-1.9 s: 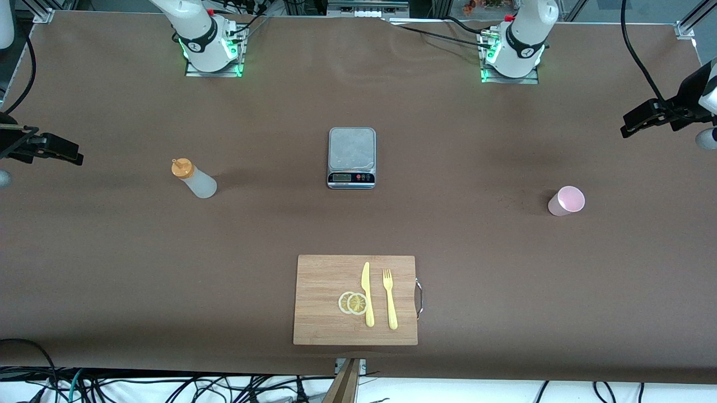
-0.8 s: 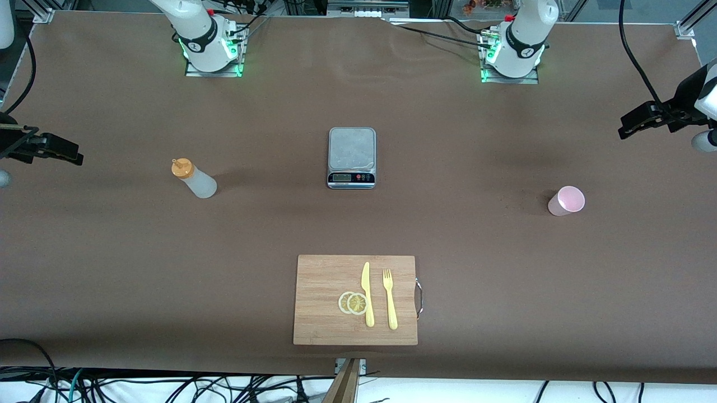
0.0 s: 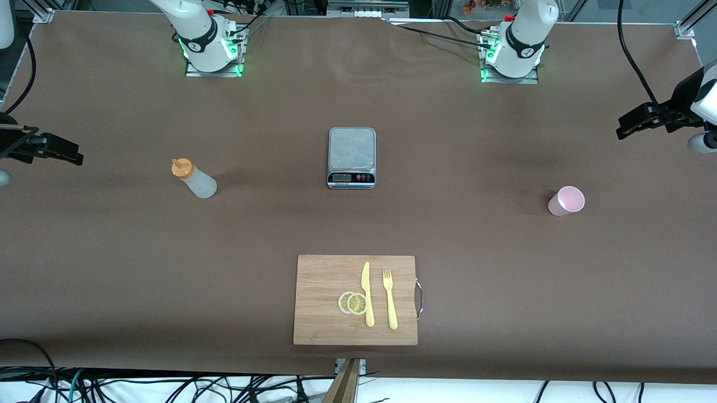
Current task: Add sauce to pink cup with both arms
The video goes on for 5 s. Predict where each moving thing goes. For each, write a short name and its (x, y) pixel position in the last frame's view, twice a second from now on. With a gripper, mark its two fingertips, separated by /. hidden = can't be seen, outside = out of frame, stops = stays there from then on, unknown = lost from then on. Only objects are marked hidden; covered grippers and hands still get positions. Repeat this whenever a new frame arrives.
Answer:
robot's left gripper: (620, 134)/(665, 128) (616, 135)/(661, 128) (612, 137)/(656, 130) (591, 162)/(631, 156) (582, 189)/(616, 183) (561, 196)/(593, 191) (549, 194)/(578, 190) (544, 198)/(571, 194) (544, 200)/(559, 198) (552, 200)/(553, 200) (521, 183)/(523, 183)

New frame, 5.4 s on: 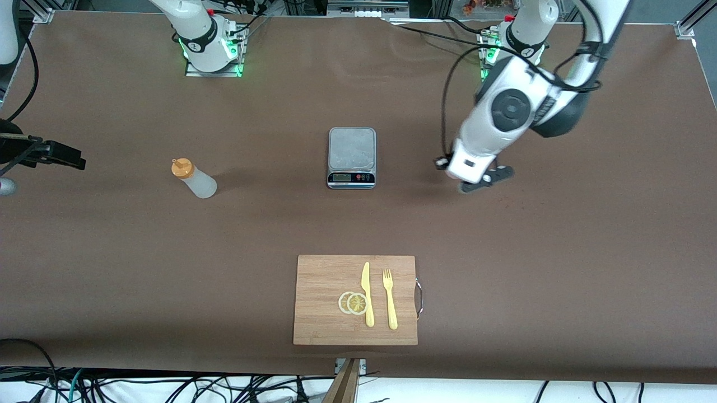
robot's left gripper: (449, 166)/(450, 165) (367, 141)/(368, 141) (347, 145)/(348, 145) (343, 149)/(343, 149) (340, 151)/(343, 149) (328, 158)/(349, 145) (334, 158)/(363, 142) (395, 184)/(430, 166) (504, 219)/(539, 199) (589, 225)/(625, 207) (625, 198)/(663, 186)
robot's right gripper: (36, 163)/(81, 165) (37, 161)/(81, 164) (32, 164)/(74, 157) (55, 181)/(86, 160) (90, 194)/(104, 165) (122, 198)/(125, 165) (151, 200)/(150, 168) (162, 195)/(160, 164) (174, 187)/(172, 157) (184, 188)/(184, 159) (201, 192)/(200, 163)

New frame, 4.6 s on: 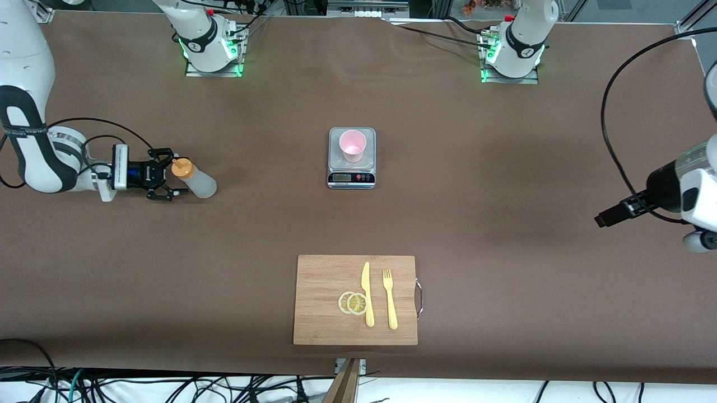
sauce bottle with orange cap: (195, 179) (189, 185) (183, 191) (177, 197) (198, 195) (232, 190) (268, 181) (288, 170) (301, 159) (304, 155) (307, 151)
robot's left gripper: (598, 221)/(634, 205) (634, 183)/(674, 173) (651, 147)/(695, 140) (648, 146)/(691, 139) (627, 141)/(671, 137) (621, 141)/(664, 137) stops
robot's right gripper: (189, 189)/(189, 160) (204, 192)/(203, 164) (213, 185)/(213, 175) (195, 201)/(194, 192) (211, 201)/(209, 191) (244, 196)/(243, 187) (274, 186)/(274, 177) (290, 178)/(290, 169) (302, 171)/(302, 162) (298, 167)/(298, 159) (298, 160)/(298, 152)

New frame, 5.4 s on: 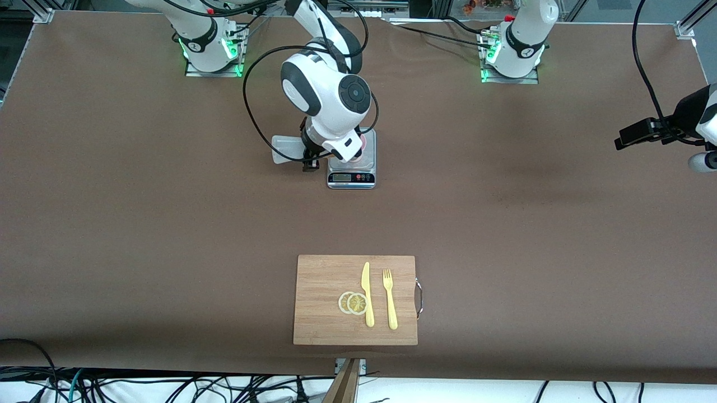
sauce bottle with orange cap: (309, 148) (310, 147) (311, 145) (311, 144) (311, 144) (310, 146) (309, 149) (304, 158) (291, 174) (261, 191) (226, 193)
robot's right gripper: (301, 159)/(301, 150) (301, 158)/(301, 150) (301, 157)/(300, 149) (302, 155)/(301, 146) (301, 155)/(299, 146) (301, 155)/(299, 147) (300, 156)/(299, 148) (308, 165)/(307, 156) (299, 182)/(297, 173) (269, 201)/(267, 193) (242, 206)/(240, 197)

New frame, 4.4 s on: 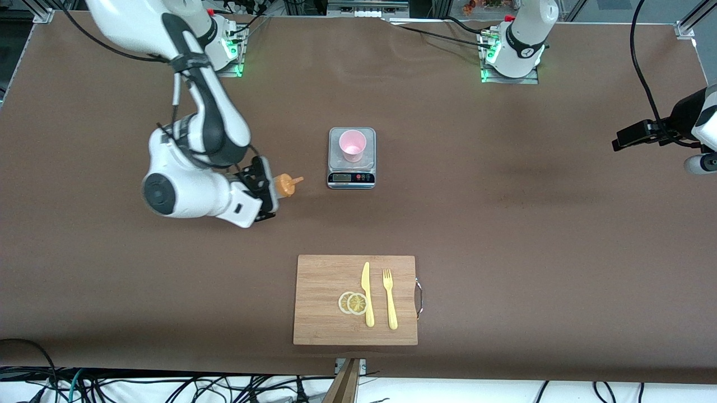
sauce bottle with orange cap: (267, 190) (232, 192) (204, 189) (192, 179) (191, 174) (196, 173) stops
robot's right gripper: (275, 198)/(273, 190) (247, 206)/(245, 198) (218, 193)/(215, 185) (209, 177)/(206, 169) (207, 170)/(205, 162) (213, 169)/(210, 162) (214, 174)/(210, 161) (212, 185)/(204, 158) (195, 192)/(190, 164) (160, 196)/(158, 167) (111, 221)/(113, 189)

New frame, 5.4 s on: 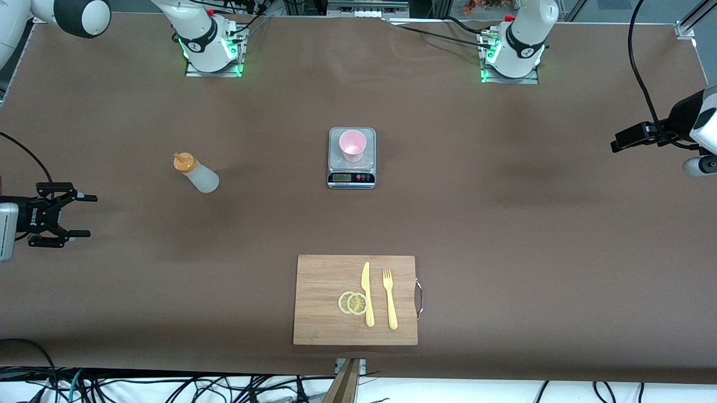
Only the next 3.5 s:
robot's right gripper: (91, 232)/(97, 200) (94, 221)/(110, 195) (105, 200)/(133, 184) (94, 170)/(126, 162) (45, 182)/(87, 174) (18, 168)/(66, 161) (30, 143)/(75, 141) (45, 138)/(89, 137)

